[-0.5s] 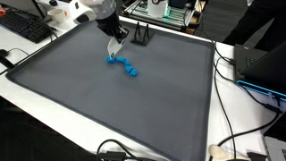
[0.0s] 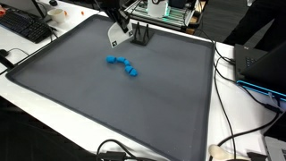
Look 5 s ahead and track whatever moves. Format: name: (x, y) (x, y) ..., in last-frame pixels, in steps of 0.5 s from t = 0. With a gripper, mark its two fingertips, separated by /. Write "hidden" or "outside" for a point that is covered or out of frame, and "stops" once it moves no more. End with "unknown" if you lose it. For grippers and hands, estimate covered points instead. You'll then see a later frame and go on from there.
white dough scraper: (120, 34) (128, 31) (135, 28) (140, 28) (139, 30) (139, 31) (138, 32) stops
gripper: (125, 31)/(125, 31) (135, 28)/(136, 28) (142, 26)/(142, 26) (145, 29)/(145, 29) (144, 31)/(144, 32) (144, 33)/(144, 33) (142, 34)/(142, 34) stops

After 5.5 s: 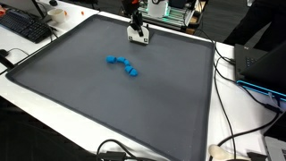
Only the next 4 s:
gripper: (142, 36)/(142, 36) (143, 37)/(143, 37) (143, 36)/(143, 37) (143, 34)/(141, 39) (140, 29)/(137, 37) (135, 23)/(131, 31) (130, 12)/(128, 19) outside/(127, 6) outside/(132, 3)

